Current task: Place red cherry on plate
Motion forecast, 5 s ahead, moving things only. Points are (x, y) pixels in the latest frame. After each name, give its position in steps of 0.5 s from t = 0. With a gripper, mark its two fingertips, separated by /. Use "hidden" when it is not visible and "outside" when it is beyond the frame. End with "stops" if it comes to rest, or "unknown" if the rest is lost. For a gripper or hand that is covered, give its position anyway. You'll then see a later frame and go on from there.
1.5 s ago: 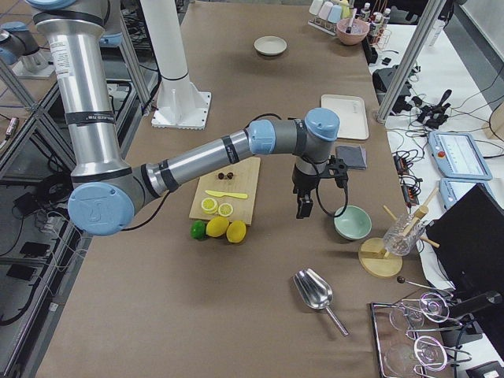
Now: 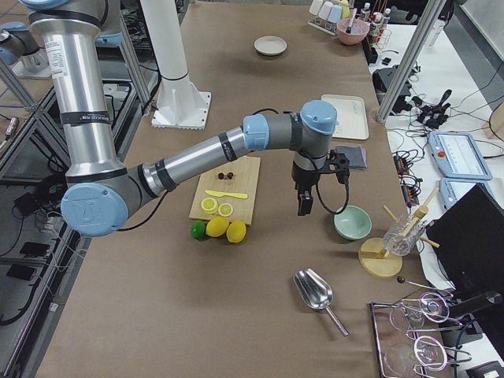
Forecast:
round cream plate: (270, 46) (270, 46) (270, 46) (270, 46) (270, 46) (270, 46) (272, 47) (276, 43) (284, 31) (278, 62) (271, 92)
robot's left gripper: outside/(279, 2) (270, 17)/(269, 21) (270, 29)/(267, 33) (273, 33)/(269, 37) (273, 36)/(271, 40) (272, 40)/(270, 43) (271, 42)/(271, 42) (272, 39)/(272, 39) (281, 30)/(281, 30) (281, 56)/(281, 56) (263, 90)/(263, 90)

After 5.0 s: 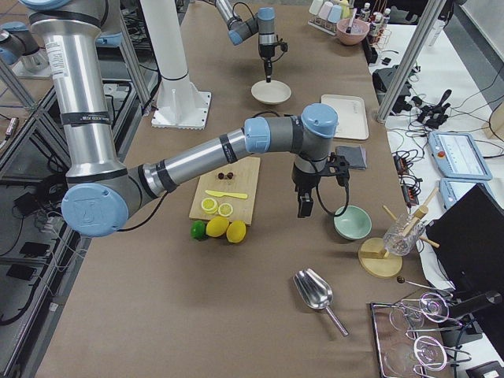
round cream plate: (271, 92) (267, 99) (263, 106) (259, 112) stops
robot's left gripper: (263, 89)/(263, 89) (255, 103)/(255, 103) (254, 101)/(256, 104) (268, 76)/(271, 80) (286, 39)/(287, 45) (290, 14)/(287, 22) (287, 6)/(284, 13) (284, 4)/(281, 11) stops
robot's right gripper: (298, 193)/(301, 217) (297, 193)/(301, 217) (297, 194)/(300, 218) (298, 193)/(301, 217) (296, 189)/(300, 212) (292, 187)/(296, 210) (285, 182)/(289, 205) (279, 159)/(284, 183) (261, 154)/(265, 176) (252, 162)/(255, 182) (247, 166)/(246, 184)

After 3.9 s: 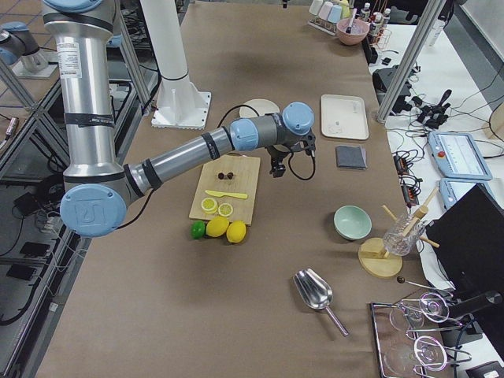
pair of dark red cherries: (225, 176) hidden hidden hidden hidden hidden (226, 175) (235, 156) (246, 131) (252, 120) (258, 109)
robot's right gripper: (264, 151)/(269, 174) (254, 160)/(257, 181) (248, 165)/(248, 184) (242, 165)/(240, 183) (236, 166)/(235, 184) (234, 168)/(233, 183) (234, 173)/(234, 177) (240, 159)/(240, 163) (256, 116)/(255, 119) (263, 87)/(262, 90) (268, 91)/(268, 93)

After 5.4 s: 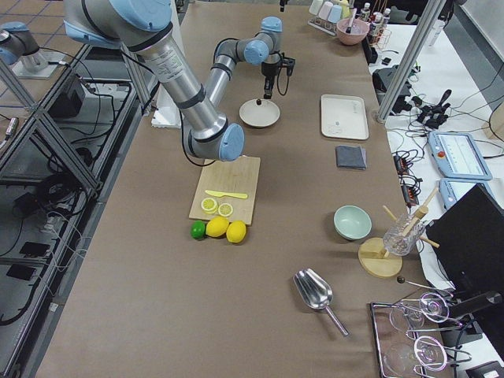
pair of dark red cherries: (263, 100) (264, 107) (264, 113) (265, 117) hidden hidden (265, 117) stops
robot's left gripper: (282, 8)/(279, 15) (283, 10)/(280, 17) (283, 10)/(280, 16) (283, 9)/(280, 16) (283, 8)/(280, 15) (282, 4)/(279, 11) outside/(277, 6) outside/(276, 2) stops
robot's right gripper: (269, 99)/(268, 101) (267, 100)/(266, 104) (269, 96)/(265, 107) (282, 116)/(282, 128) (289, 146)/(292, 162) (283, 184)/(286, 203) (280, 221)/(282, 245) (282, 247)/(286, 273) (282, 257)/(287, 285) (281, 262)/(287, 290) (280, 262)/(285, 290)

